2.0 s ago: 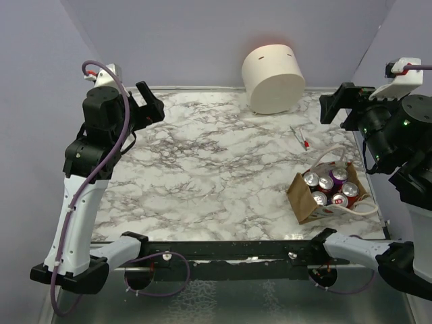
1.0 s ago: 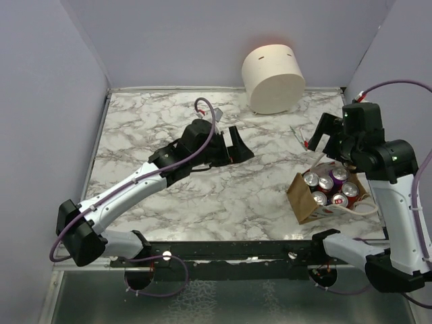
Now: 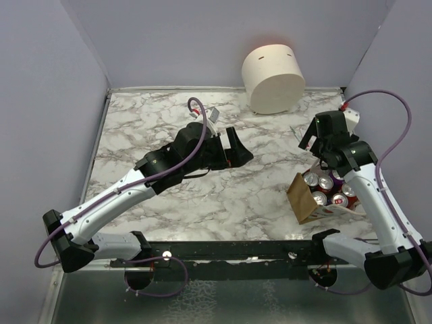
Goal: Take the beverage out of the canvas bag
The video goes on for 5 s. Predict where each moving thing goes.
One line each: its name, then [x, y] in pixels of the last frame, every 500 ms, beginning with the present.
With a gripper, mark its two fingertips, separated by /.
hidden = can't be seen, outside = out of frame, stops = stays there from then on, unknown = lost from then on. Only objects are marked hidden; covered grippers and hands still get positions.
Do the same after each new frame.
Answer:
brown canvas bag: [328, 192] [328, 192] [317, 192] [300, 192] [276, 192] [263, 192] stops
black and yellow can: [308, 184] [308, 184] [301, 190] [288, 194] [264, 198] [249, 200] stops
blue and silver can: [337, 203] [337, 203] [333, 198] [319, 192] [293, 191] [273, 190] [273, 190] [273, 190] [273, 190] [273, 190] hidden
red cola can: [323, 187] [323, 187] [313, 186] [296, 186] [270, 188] [254, 190] [254, 190] [254, 190] [254, 190] hidden hidden
purple can: [337, 179] [337, 179] [321, 173] [299, 172] [272, 172] [254, 173] [254, 173] [254, 173] hidden hidden hidden
red cola can: [348, 194] [348, 194] [336, 186] [315, 178] [288, 178] [273, 177] [273, 177] [273, 177] [273, 177] hidden hidden
silver-topped can: [317, 202] [317, 202] [314, 203] [305, 203] [280, 203] [267, 205] [267, 205] [267, 205] [267, 205] [267, 205] hidden
robot's left gripper: [230, 159]/[252, 156] [230, 158]/[253, 156] [230, 158]/[253, 156] [229, 158]/[253, 156] [223, 155]/[246, 152] [216, 145]/[240, 141] [244, 141]/[269, 144] [251, 146]/[275, 154] [256, 168]/[279, 179] [252, 187]/[275, 198] [246, 193]/[269, 206]
robot's right gripper: [308, 143]/[332, 154] [310, 144]/[316, 145] [287, 155]/[288, 155] [267, 164]/[267, 164] [232, 173]/[233, 173] [229, 171]/[242, 166] [271, 155]/[296, 155] [295, 174]/[321, 185] [308, 178]/[310, 179] [301, 172]/[302, 172] [301, 172]/[302, 172]

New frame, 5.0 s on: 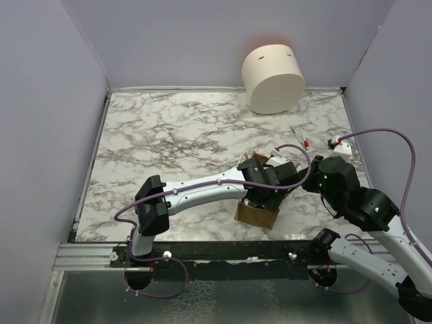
black and yellow can: [249, 200] hidden hidden hidden hidden hidden [251, 192] [253, 177] [253, 147] [238, 115] [216, 129]
robot's left gripper: [247, 193]/[269, 206] [243, 195]/[263, 208] [241, 195]/[261, 208] [242, 196]/[257, 206] [243, 194]/[257, 205] [244, 189]/[259, 199] [244, 178]/[261, 187] [241, 162]/[259, 168] [235, 135]/[253, 138] [221, 105]/[239, 104] [197, 121]/[214, 124]

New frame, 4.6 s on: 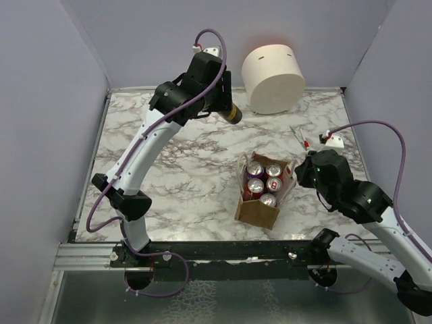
black and yellow can: [229, 111] [211, 136] [198, 155] [198, 155] [198, 155] hidden [198, 155] stops
robot's left gripper: [212, 102]/[230, 102] [195, 132]/[210, 135] [191, 145]/[205, 149] [189, 145]/[207, 149] [194, 137]/[220, 138] [251, 169]/[280, 175] [266, 181]/[290, 192] [261, 174]/[282, 188] [267, 177]/[284, 191] [266, 181]/[281, 195] [268, 184]/[278, 194]
robot's right gripper: [298, 168]/[299, 168] [299, 169]/[300, 169] [296, 168]/[297, 168] [295, 169]/[296, 169] [294, 170]/[295, 170] [302, 182]/[303, 182] [301, 184]/[302, 184] [306, 187]/[307, 187] stops

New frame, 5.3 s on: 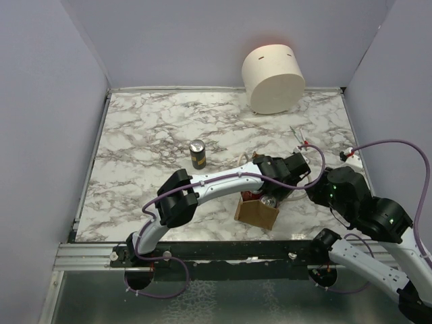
blue and silver can: hidden hidden [271, 155] [266, 130] hidden [163, 142] [168, 147] [177, 156] [178, 158] stops
robot's left gripper: [268, 184]/[278, 193] [269, 178]/[280, 188] [268, 146]/[281, 156] [256, 123]/[271, 132] [212, 102]/[229, 106] [165, 120]/[181, 119] [163, 139]/[177, 138] [171, 150]/[184, 148] [172, 154]/[184, 153] [167, 155]/[187, 153] [167, 134]/[192, 128]

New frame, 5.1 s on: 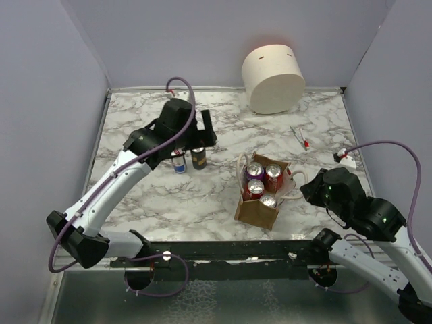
red cola can: [254, 190] [254, 190] hidden [254, 190] [253, 191] [252, 192] [252, 192] [253, 190] [258, 173] [260, 161] hidden
robot's left gripper: [191, 141]/[216, 138] [261, 168]/[279, 178] [258, 185]/[271, 194] [249, 179]/[266, 189] [246, 180]/[265, 191] [245, 184]/[264, 195] [248, 185]/[263, 194] [250, 180]/[265, 190] [257, 162]/[274, 172] [241, 128]/[261, 136] [187, 110]/[208, 112]

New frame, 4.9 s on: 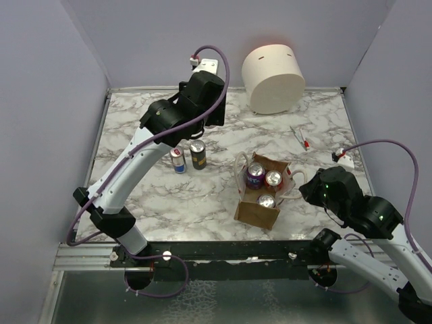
red cola can: hidden [147, 155] [151, 162] [155, 168] stops
robot's left gripper: [196, 109]/[218, 111] [135, 135]/[153, 131] [141, 157]/[157, 152] [147, 167]/[162, 161] [145, 168]/[164, 160] [147, 144]/[169, 132] [245, 148]/[268, 156] [271, 171]/[285, 189] [268, 169]/[276, 189] [270, 167]/[276, 188] [274, 169]/[279, 187]

